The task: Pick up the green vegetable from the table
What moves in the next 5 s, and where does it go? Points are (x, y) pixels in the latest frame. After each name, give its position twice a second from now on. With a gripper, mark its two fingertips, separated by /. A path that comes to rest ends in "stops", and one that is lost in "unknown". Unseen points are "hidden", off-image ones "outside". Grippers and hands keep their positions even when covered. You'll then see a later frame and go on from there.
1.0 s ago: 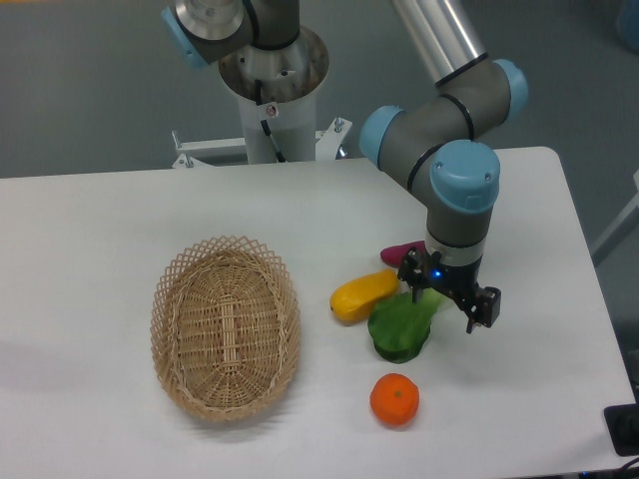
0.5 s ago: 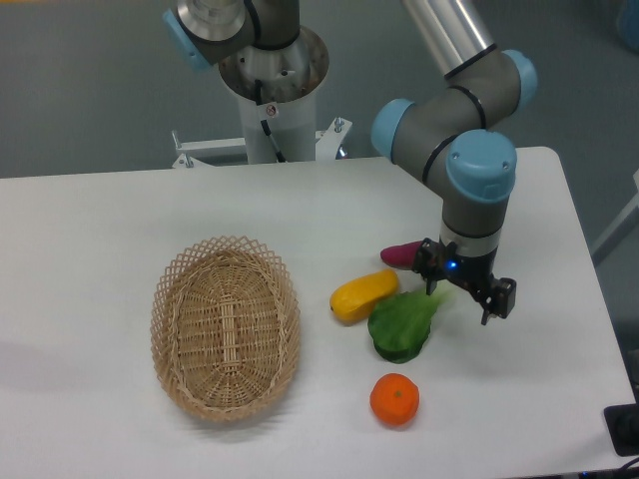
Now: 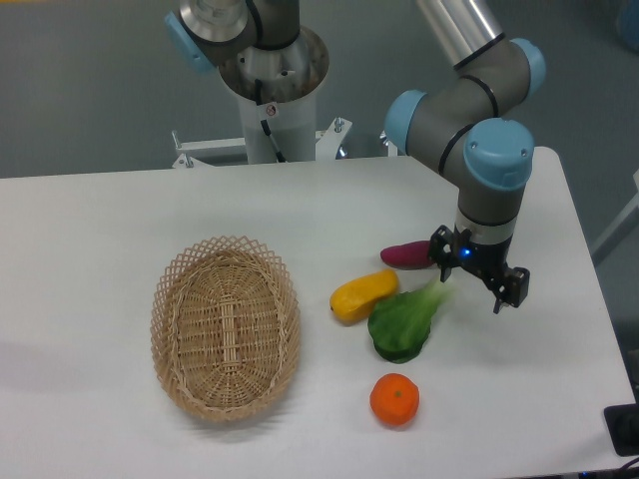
green leafy vegetable: (404, 322) (404, 322) (404, 322) (404, 322) (405, 323) (406, 323) (413, 325) (422, 327) (420, 329) (410, 331) (400, 334)
gripper: (497, 305)/(448, 277) (499, 297)/(452, 268) (467, 294)/(425, 264) (457, 305)/(417, 274) (457, 301)/(417, 271) (452, 300)/(426, 282) (451, 299)/(435, 288) (457, 299)/(442, 289) (482, 292)/(465, 282) (468, 297)/(448, 288) (442, 299)/(420, 291)

